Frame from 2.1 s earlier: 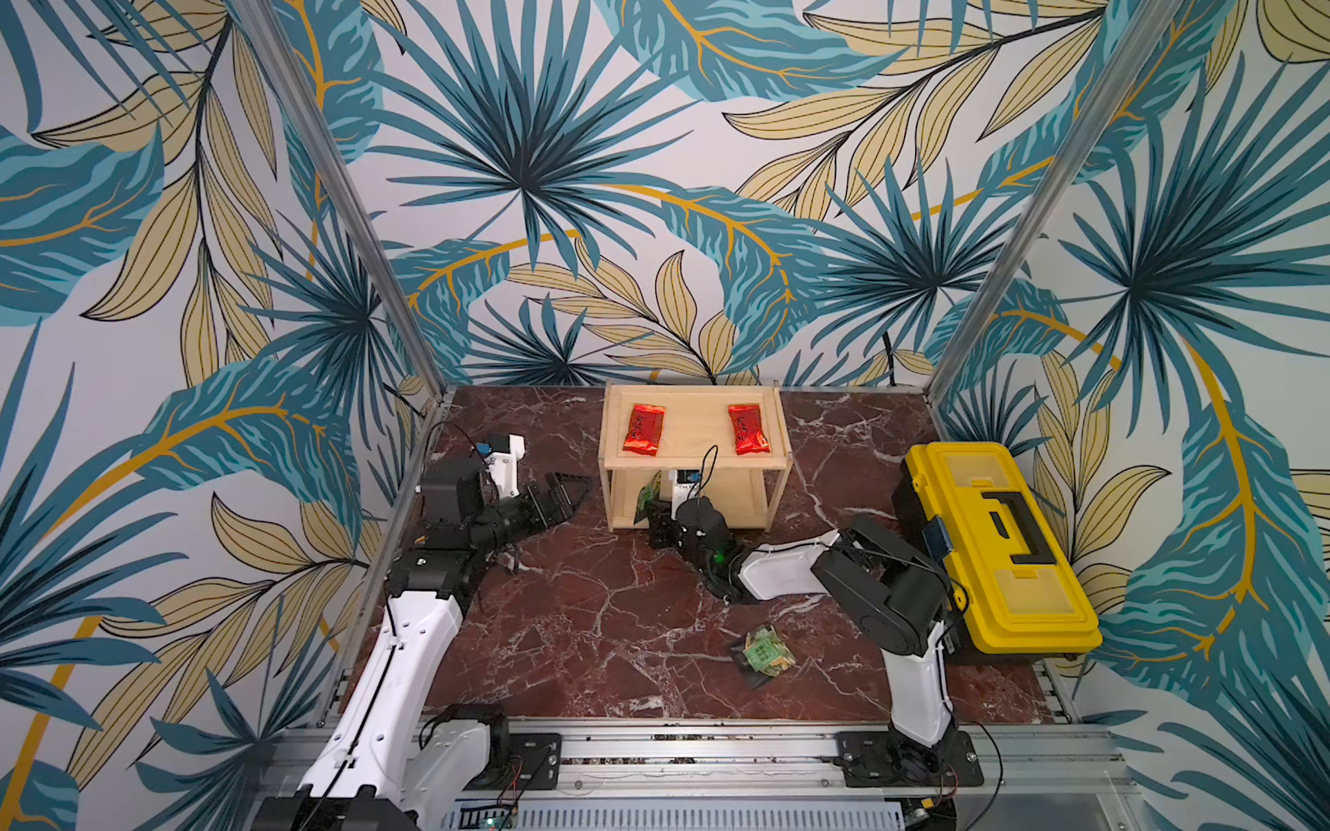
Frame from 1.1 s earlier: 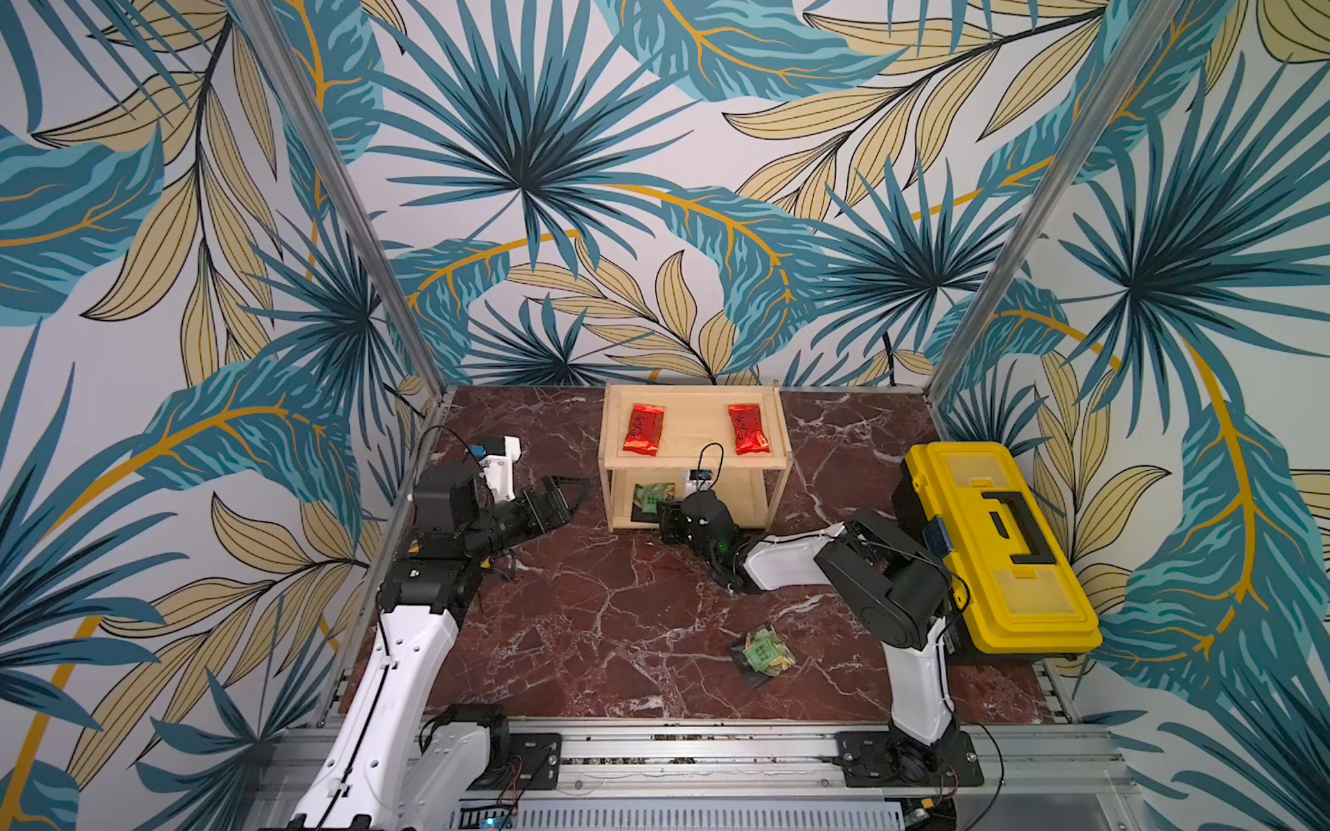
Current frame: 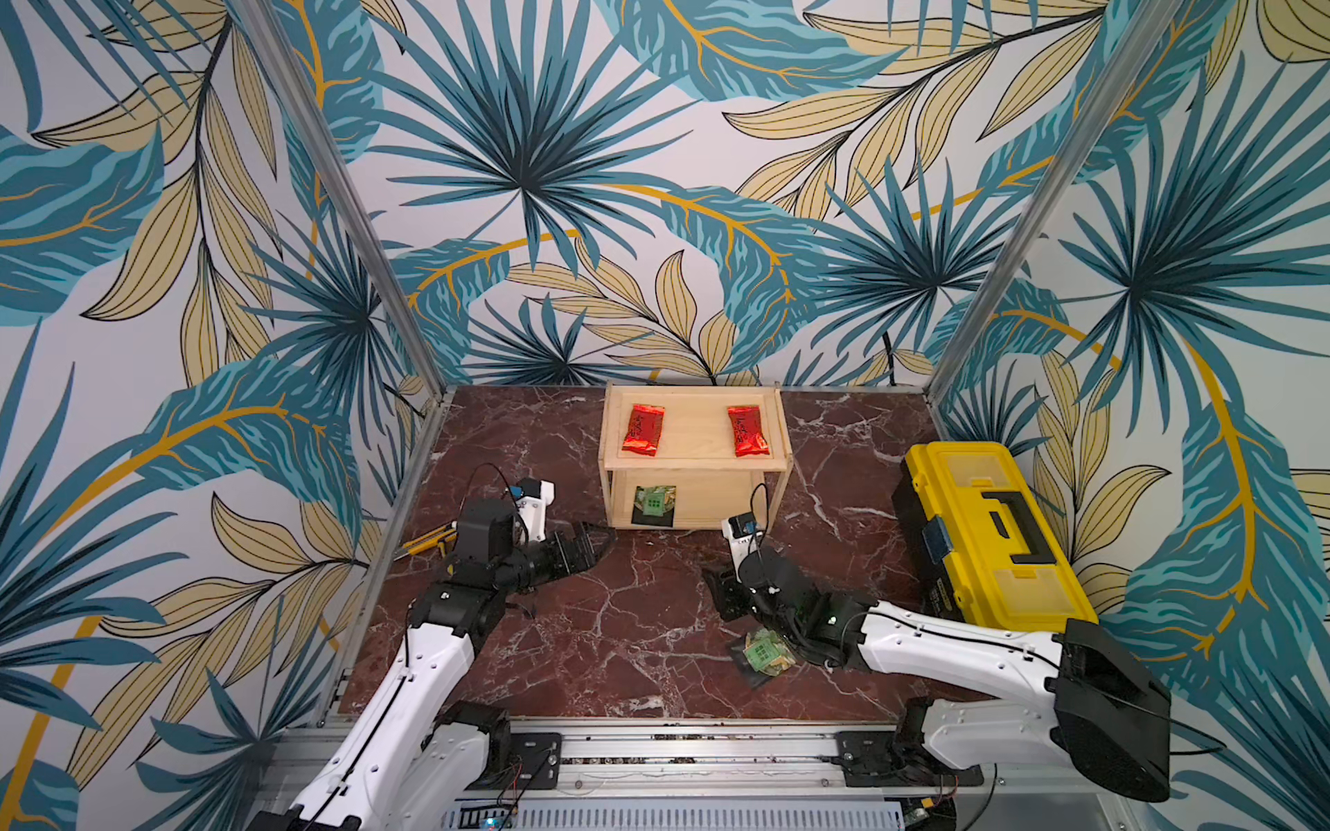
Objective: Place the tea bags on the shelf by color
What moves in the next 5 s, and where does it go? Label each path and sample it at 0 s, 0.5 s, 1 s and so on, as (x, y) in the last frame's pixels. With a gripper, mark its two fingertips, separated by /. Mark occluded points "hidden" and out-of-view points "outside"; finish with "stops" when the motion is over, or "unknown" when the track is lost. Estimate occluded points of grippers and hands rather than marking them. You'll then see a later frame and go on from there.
green tea bag: (763, 656) (761, 656) (750, 650) (719, 629) (710, 621) (709, 621) (694, 613) (667, 611) stops
robot's left gripper: (578, 546)/(614, 533) (583, 544)/(620, 532) (582, 546)/(620, 534) (581, 552)/(619, 539) (622, 595)/(648, 593) (668, 615)/(681, 617) (670, 618)/(679, 620) (649, 637)/(664, 639) (646, 617)/(664, 620) stops
robot's right gripper: (703, 572)/(724, 565) (762, 650)/(793, 643) (746, 666)/(779, 662) (705, 644)/(735, 632) (696, 626)/(719, 616) (737, 635)/(753, 635) (708, 615)/(717, 616) (684, 604)/(693, 602) (693, 594)/(703, 594) (691, 595)/(700, 597) (677, 595)/(686, 597)

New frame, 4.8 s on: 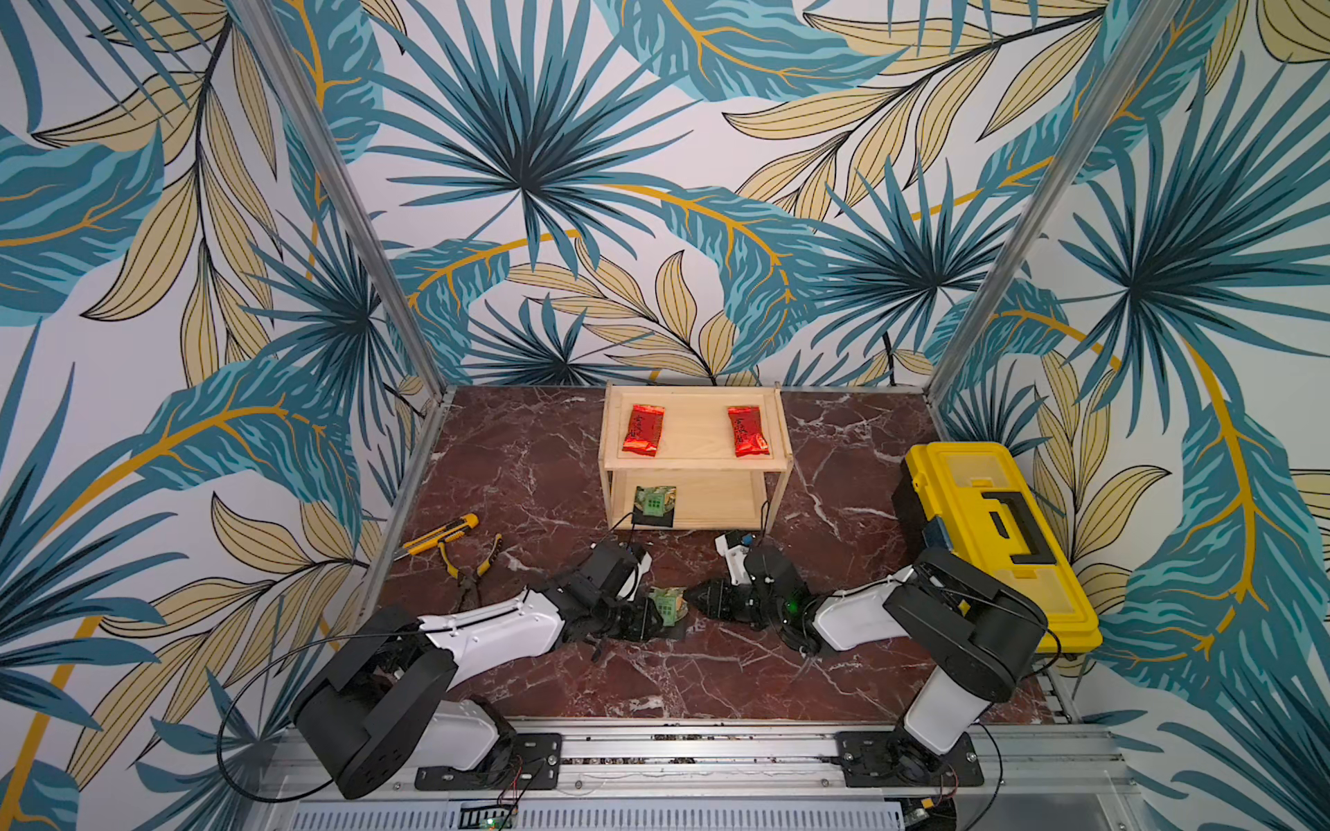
green tea bag: (665, 611) (664, 610) (667, 595) (672, 573) (669, 566) (667, 553) (667, 534) stops
robot's left gripper: (644, 621)/(661, 624) (645, 620)/(662, 622) (624, 581)/(657, 579) (652, 556)/(669, 552) (661, 557)/(663, 557) (659, 535)/(660, 535) (659, 512)/(659, 512) stops
robot's right gripper: (684, 595)/(694, 597) (672, 591)/(675, 592) (684, 579)/(685, 579) (680, 550)/(681, 550) (677, 557)/(678, 557) (682, 553)/(687, 553) (688, 560)/(691, 561) (688, 553)/(690, 553) (698, 548)/(701, 547) (693, 545)/(698, 545) (686, 538)/(686, 538)

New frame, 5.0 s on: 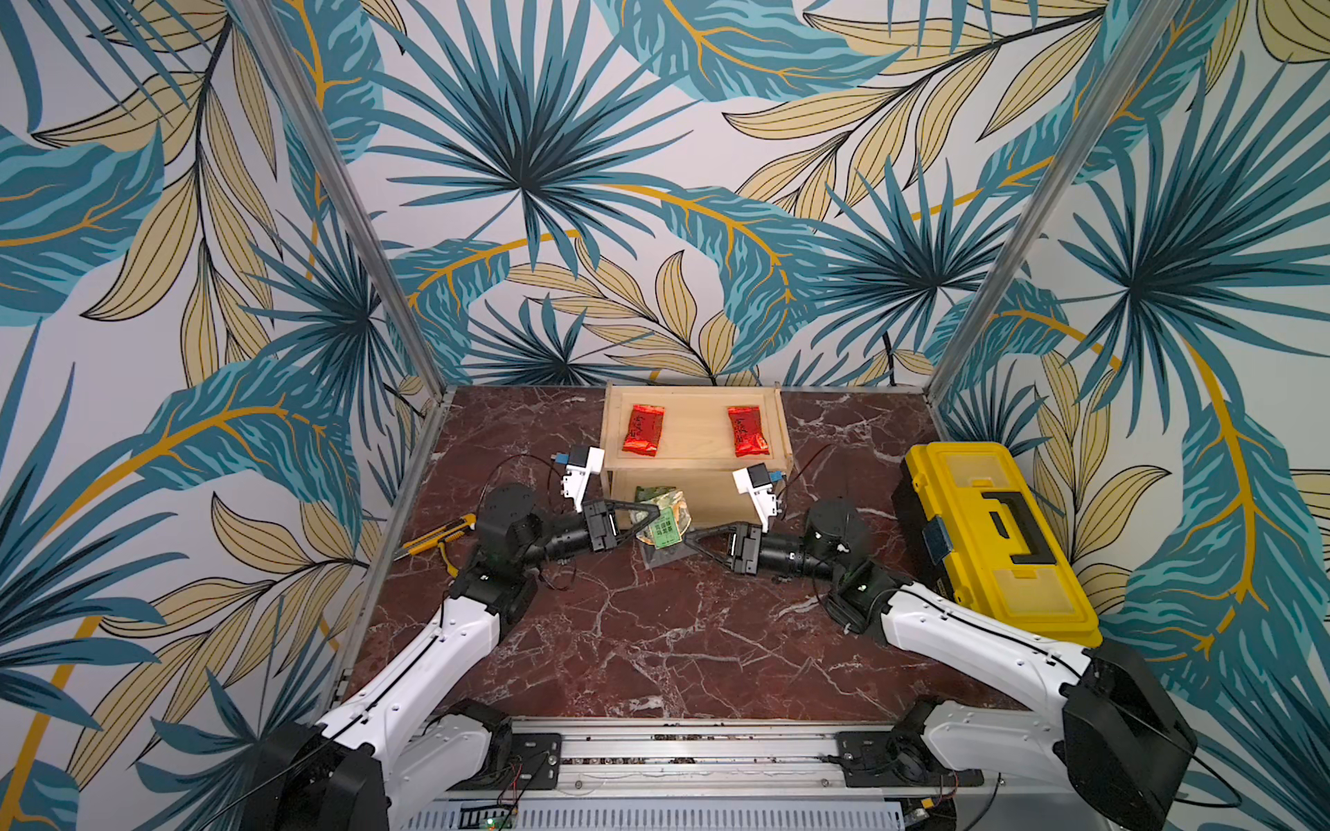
green tea bag: (667, 528) (671, 536) (723, 542) (719, 532) (710, 516) (715, 507) stops
robot's left gripper: (656, 511)/(657, 510) (660, 517)/(660, 517) (613, 490)/(646, 485) (608, 496)/(643, 492) (607, 495)/(642, 491) (607, 495)/(642, 491) (606, 496)/(641, 492) stops
robot's right gripper: (686, 538)/(686, 538) (695, 542)/(696, 542) (730, 550)/(731, 550) (722, 544)/(723, 544) (715, 521)/(716, 521) (725, 520)/(726, 520) (736, 516)/(741, 516) (735, 511)/(748, 512) (731, 535)/(742, 535) (721, 554)/(722, 553) (716, 539)/(717, 539)

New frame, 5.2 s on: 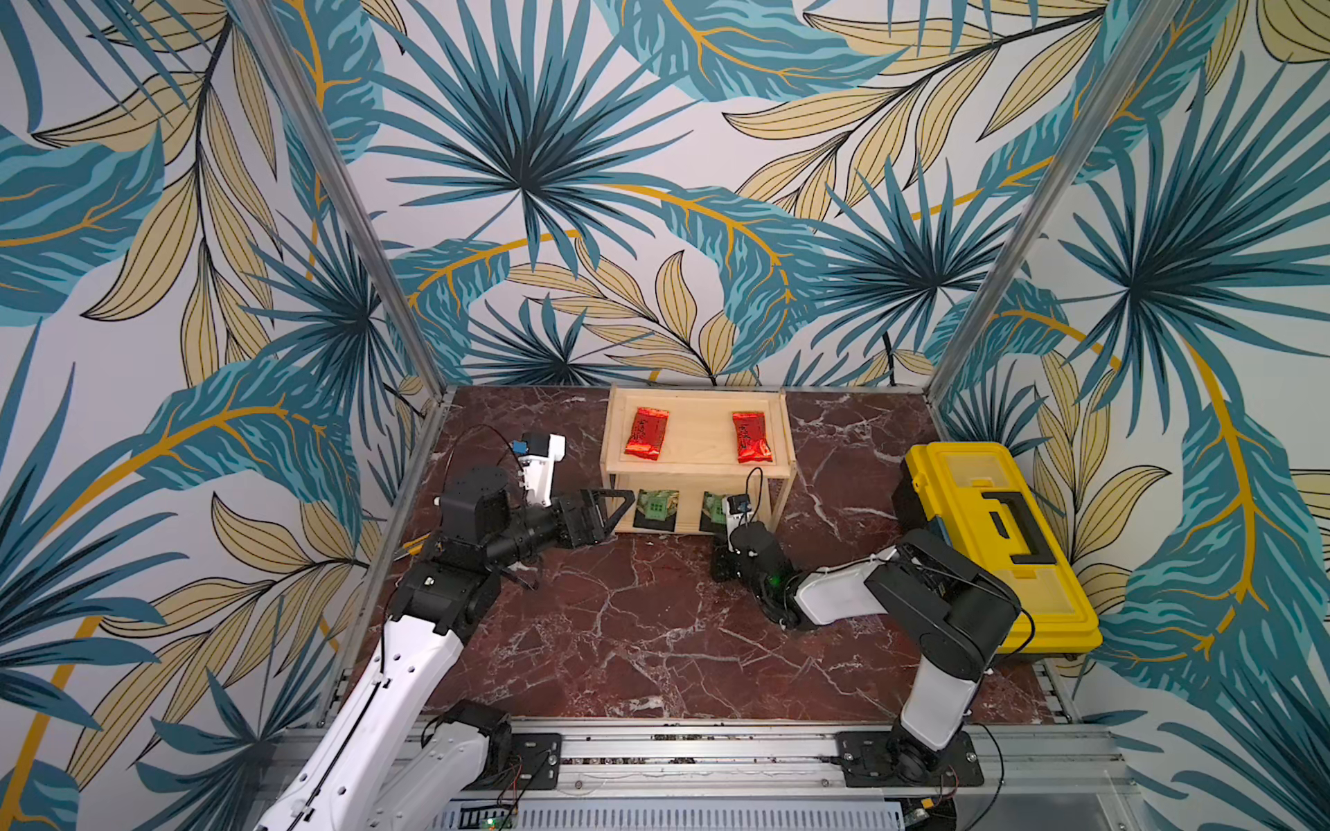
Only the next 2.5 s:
robot's left gripper: (595, 497)/(631, 495) (595, 499)/(631, 497) (595, 500)/(631, 498) (589, 499)/(627, 498) (479, 520)/(538, 517) (477, 505)/(529, 499)
robot's right gripper: (715, 538)/(717, 538) (717, 538)/(718, 538) (726, 536)/(727, 536) (717, 545)/(737, 539) (788, 530)/(848, 518) (838, 516)/(891, 520)

